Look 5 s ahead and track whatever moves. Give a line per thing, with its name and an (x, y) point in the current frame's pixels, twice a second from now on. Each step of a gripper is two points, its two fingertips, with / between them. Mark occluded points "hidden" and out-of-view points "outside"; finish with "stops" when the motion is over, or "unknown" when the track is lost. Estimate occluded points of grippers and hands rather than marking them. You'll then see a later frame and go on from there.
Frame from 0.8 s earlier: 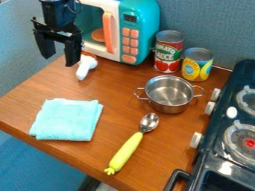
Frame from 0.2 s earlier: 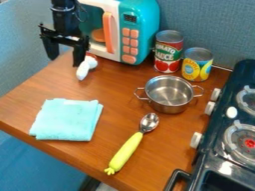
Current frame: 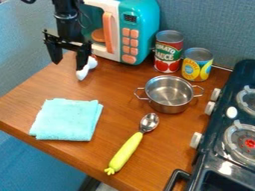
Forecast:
white and brown toy mushroom: (86, 65) (86, 66) (86, 67) (85, 69) (84, 70) (68, 76) (51, 83) (35, 89) (31, 93) stops
black robot gripper: (57, 63)/(80, 70) (70, 71)/(91, 75) (72, 74)/(89, 77) (74, 76)/(87, 79) (75, 78)/(86, 81) (58, 84)/(69, 87) (41, 89)/(53, 93) (23, 95)/(36, 99) (18, 97)/(38, 103) (20, 90)/(45, 95) (26, 58)/(53, 64)

